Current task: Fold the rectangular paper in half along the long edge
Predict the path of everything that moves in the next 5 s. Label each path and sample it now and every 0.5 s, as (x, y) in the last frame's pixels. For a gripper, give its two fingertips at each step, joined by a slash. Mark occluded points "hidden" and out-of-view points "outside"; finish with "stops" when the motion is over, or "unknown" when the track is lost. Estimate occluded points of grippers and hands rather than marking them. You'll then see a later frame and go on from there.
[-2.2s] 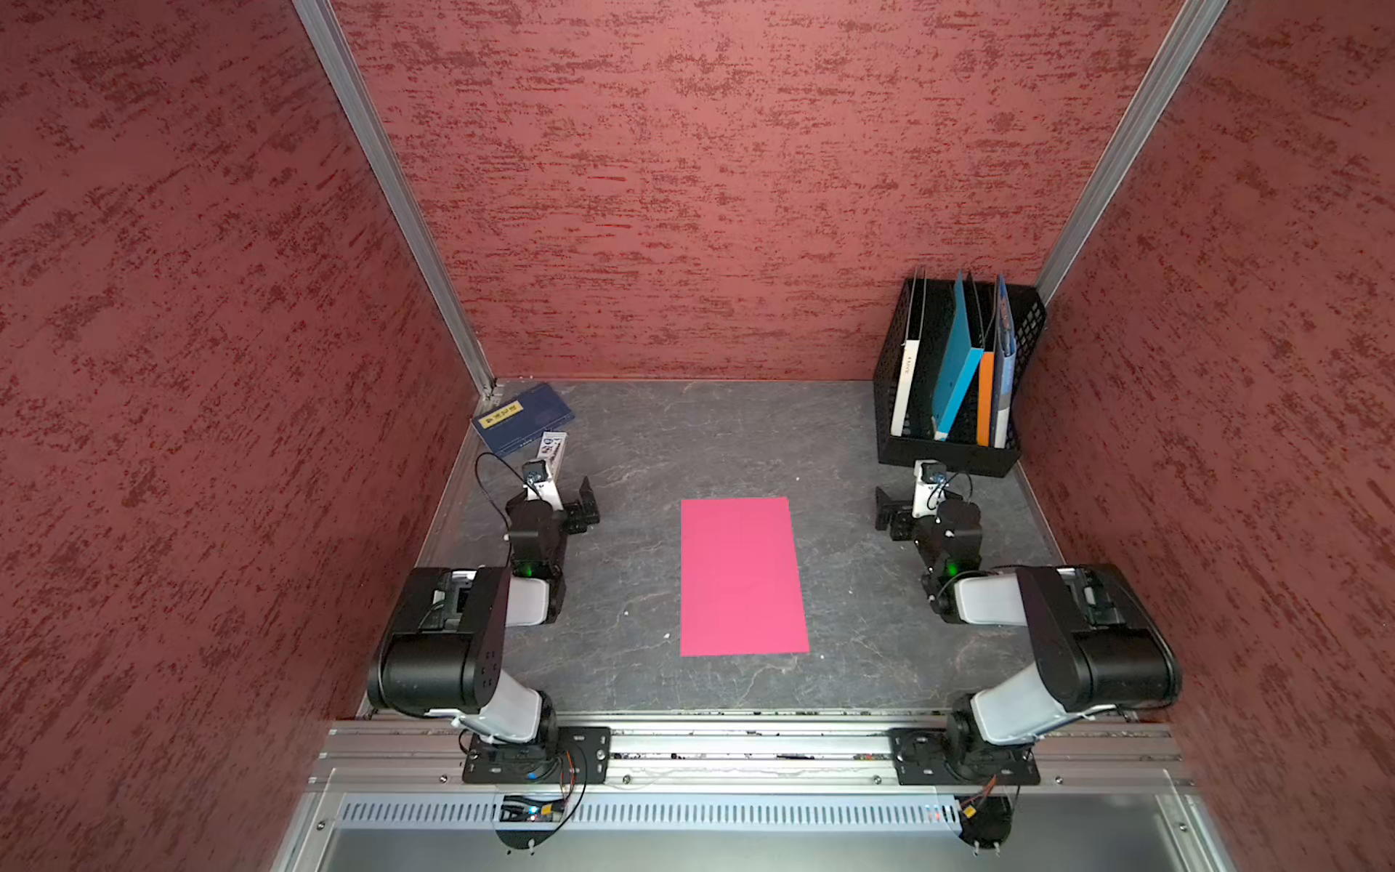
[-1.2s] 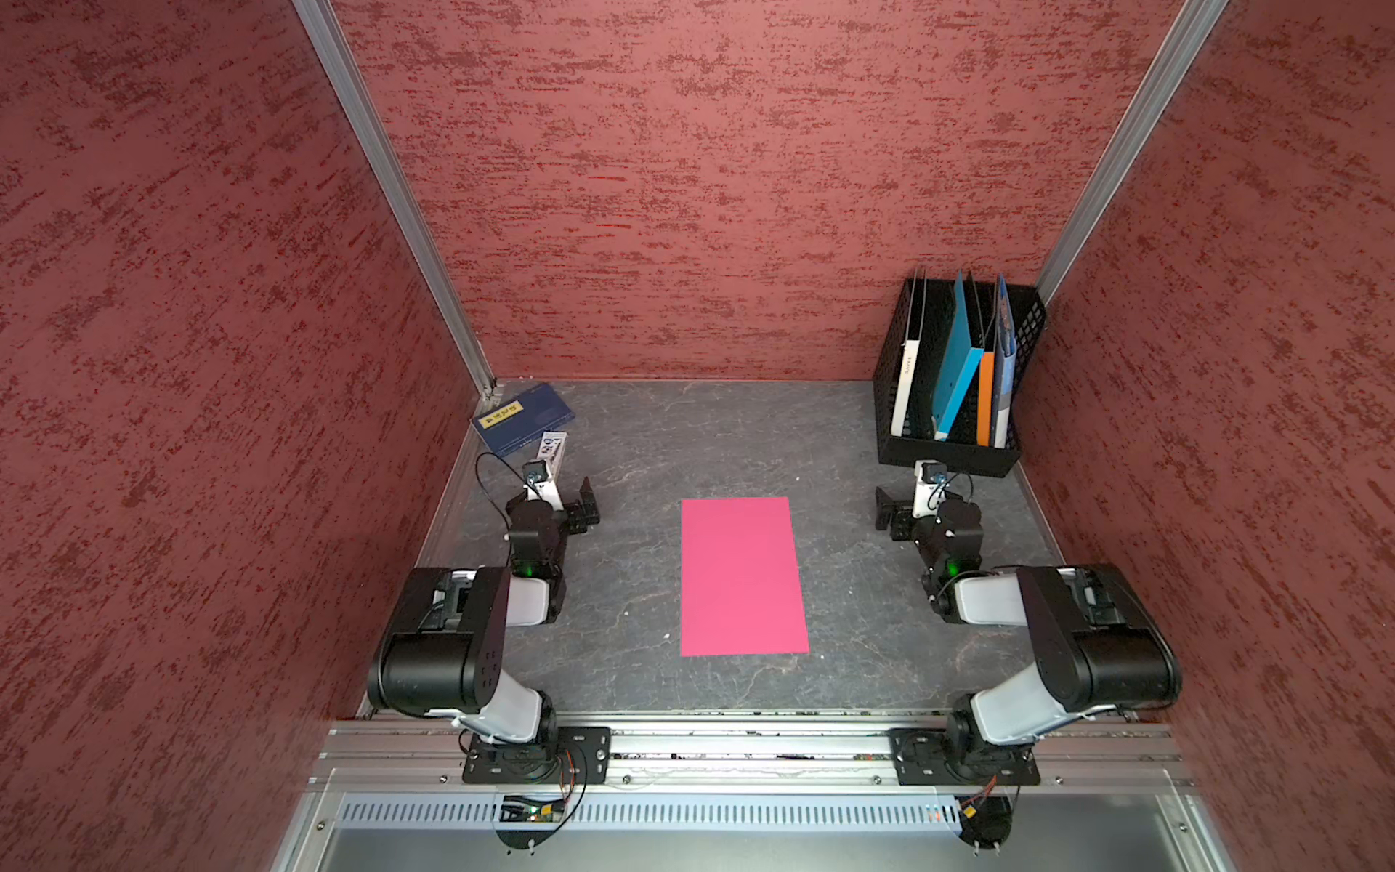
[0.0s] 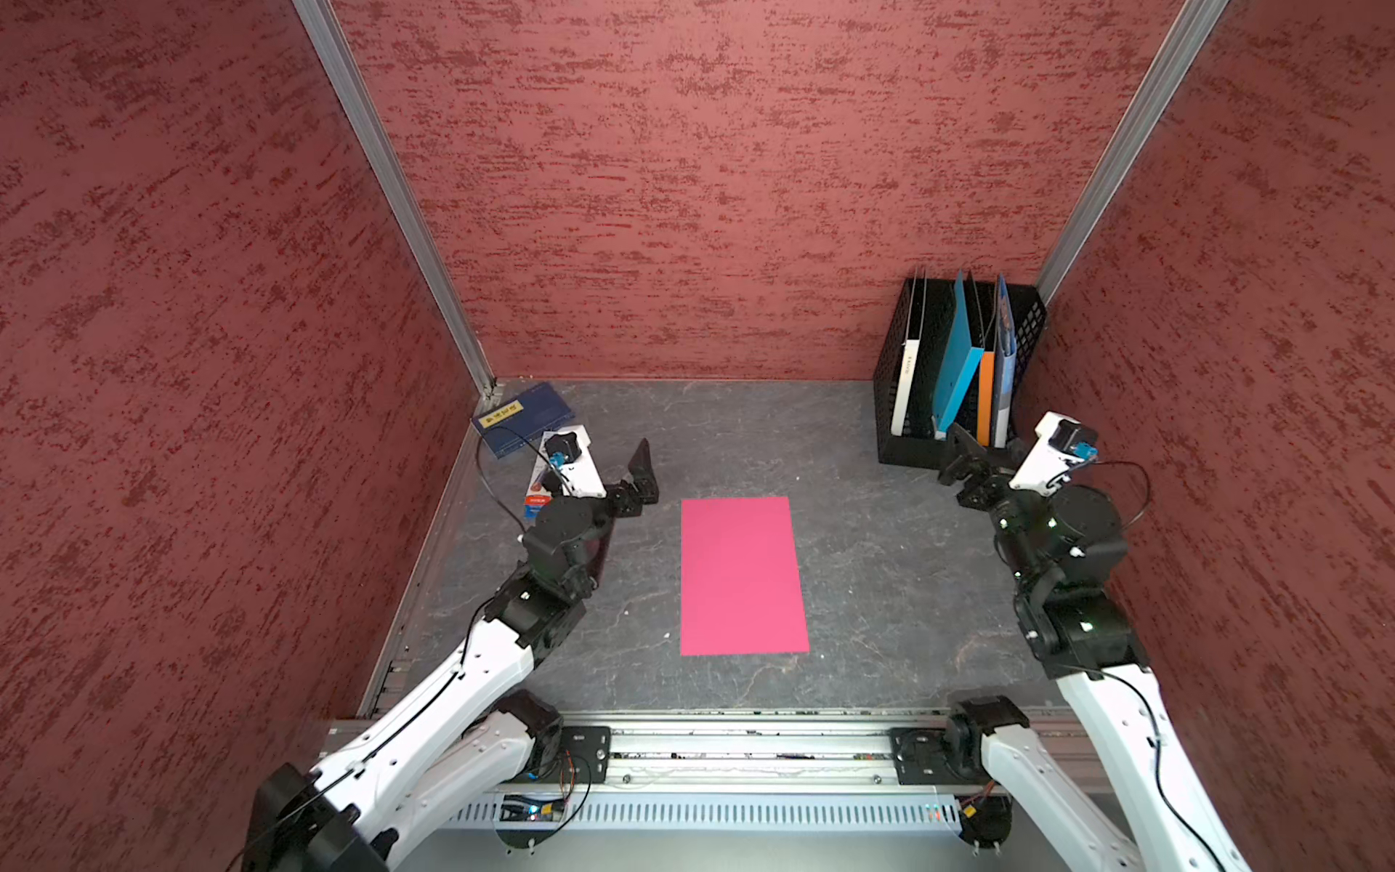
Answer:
robot's left gripper: (584, 449)/(643, 443) (576, 510)/(631, 486) (618, 510)/(672, 495) (632, 534)/(681, 513) (655, 600)/(701, 577) (672, 595)/(703, 576) (665, 585)/(694, 573) (669, 594)/(670, 594) (682, 582)/(683, 582) stops
robot's right gripper: (945, 429)/(1003, 442) (895, 498)/(948, 511) (871, 501)/(928, 511) (819, 515)/(873, 516) (813, 578)/(850, 579) (776, 591)/(824, 594) (779, 586)/(825, 593) (773, 582)/(816, 591) (766, 579)/(807, 587) (760, 573)/(801, 580) (753, 568)/(792, 575)

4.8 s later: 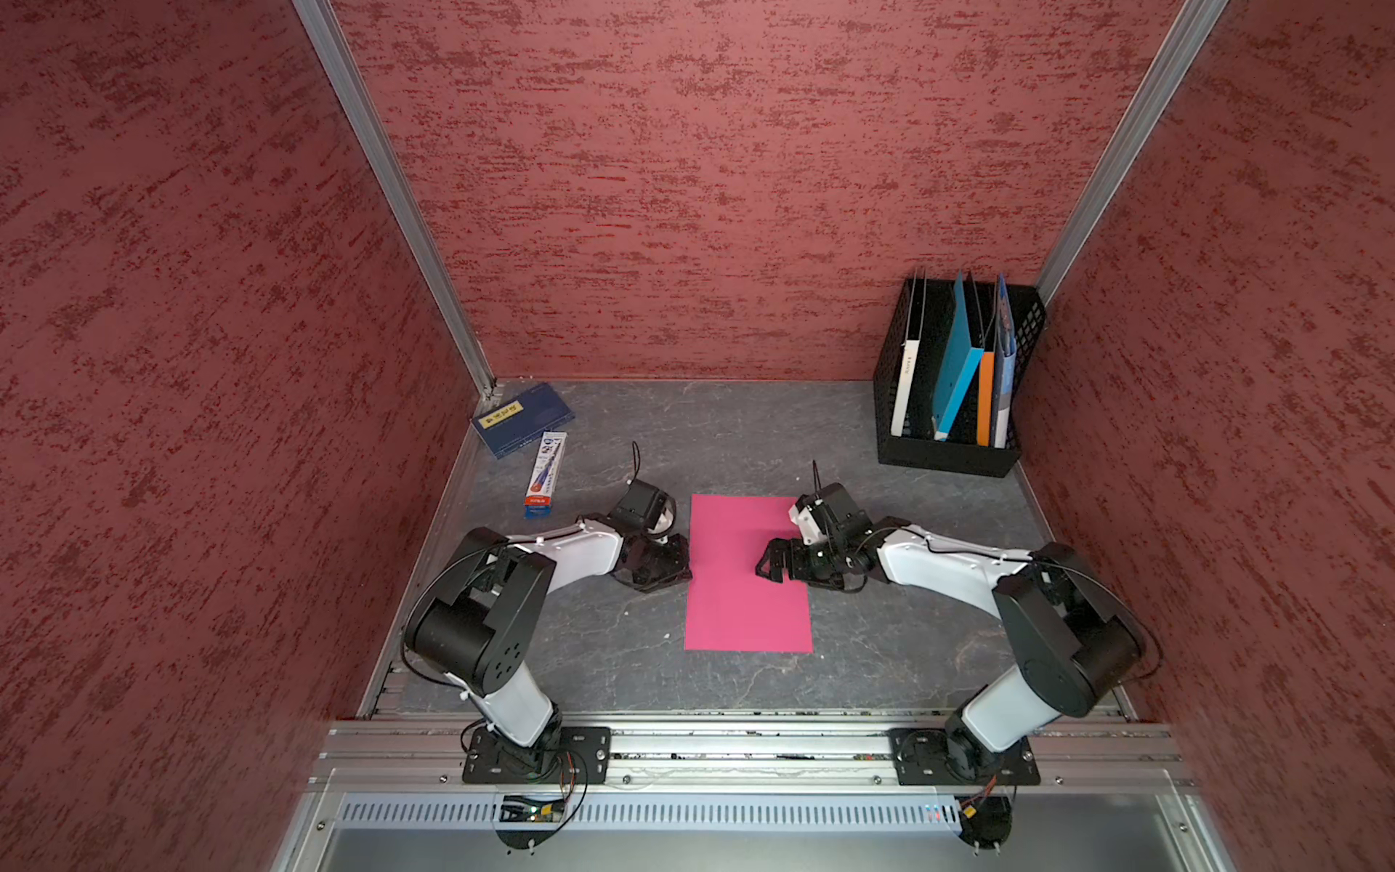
pink rectangular paper: (748, 571) (743, 560) (740, 558) (736, 556) (735, 554) (733, 552) stops
robot's right gripper: (758, 573)/(798, 579) (748, 565)/(786, 572) (740, 561)/(775, 571) (736, 563)/(767, 576) (735, 562)/(765, 575) (730, 557)/(761, 570) (716, 560)/(749, 570) (714, 558)/(748, 568) (709, 551)/(742, 562) stops

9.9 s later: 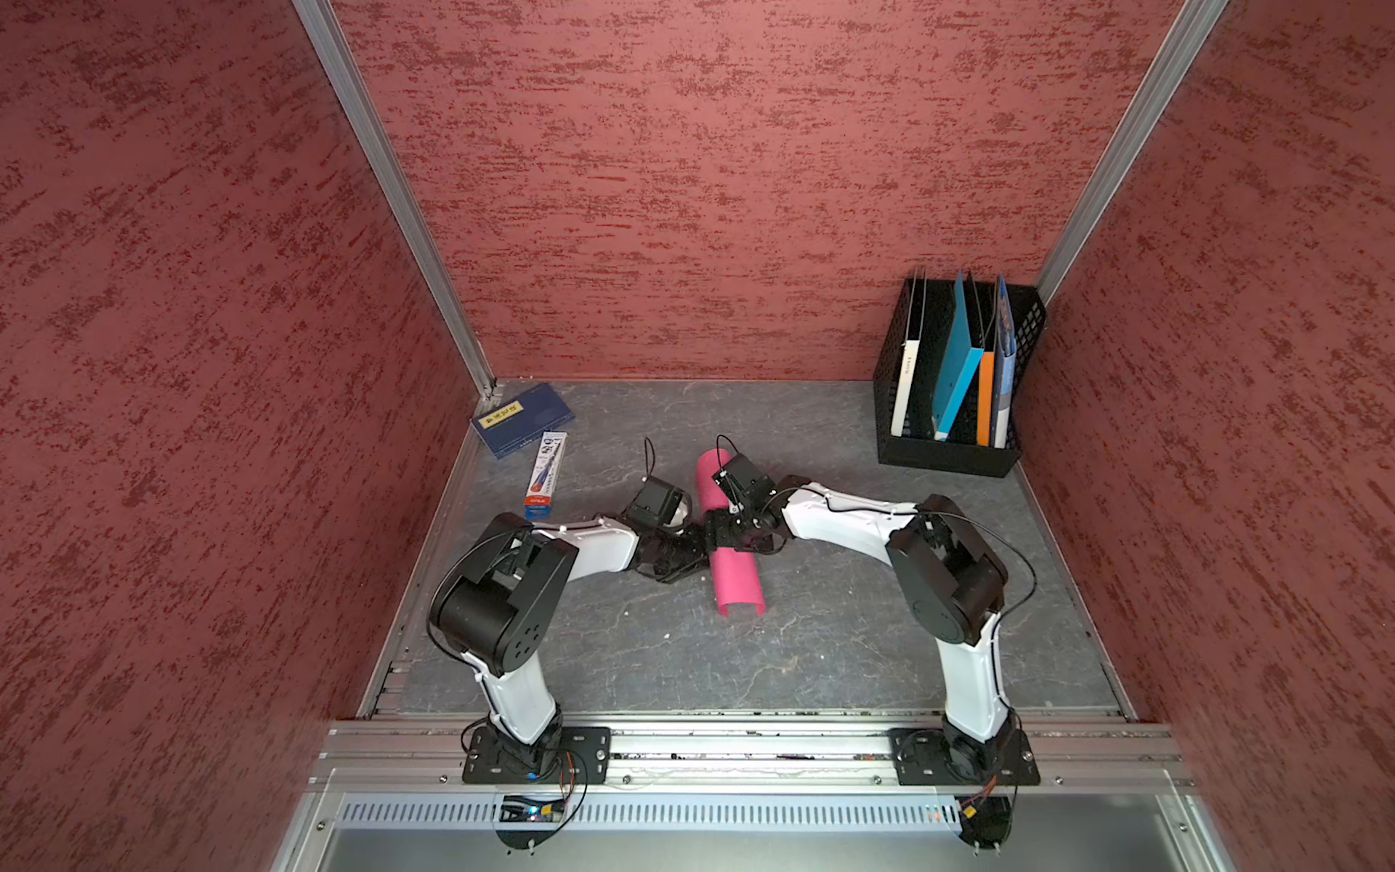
pink rectangular paper: (730, 530) (726, 532) (728, 532) (739, 541) (741, 547) (735, 545) (726, 525) (730, 495) (734, 478) (737, 464) (737, 464)
robot's left gripper: (712, 565)/(712, 565) (712, 567)/(713, 567) (710, 568)/(712, 567) (703, 559)/(709, 556) (696, 557)/(702, 554) (697, 548)/(702, 545) (682, 494)/(686, 492) (672, 456)/(672, 456) (686, 474)/(692, 468) (690, 472)/(695, 468) (694, 462)/(699, 457)
robot's right gripper: (703, 545)/(740, 547) (699, 544)/(729, 546) (704, 545)/(729, 547) (724, 551)/(748, 555) (727, 553)/(748, 560) (725, 544)/(738, 555) (718, 519)/(723, 533) (726, 471)/(723, 484) (732, 459)/(726, 473) stops

